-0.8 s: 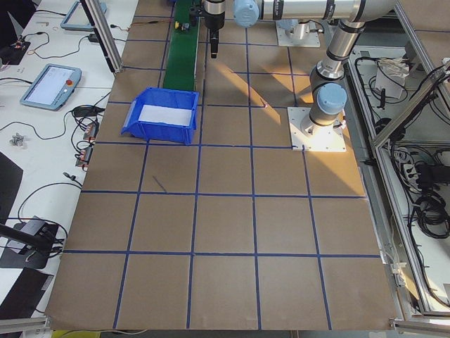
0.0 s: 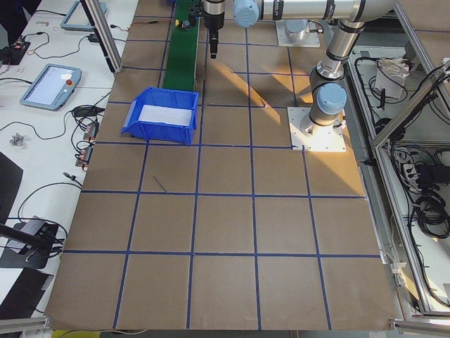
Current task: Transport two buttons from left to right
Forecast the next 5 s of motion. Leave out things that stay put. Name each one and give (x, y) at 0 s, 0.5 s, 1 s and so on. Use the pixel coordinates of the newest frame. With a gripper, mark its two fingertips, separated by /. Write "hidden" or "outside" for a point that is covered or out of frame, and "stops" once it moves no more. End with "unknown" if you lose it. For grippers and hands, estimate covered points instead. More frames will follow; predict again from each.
robot's right gripper: outside outside (179, 11)/(180, 2) (180, 20)/(182, 11) (184, 25)/(186, 16) (185, 22)/(186, 17) (184, 10)/(184, 6) outside outside outside outside

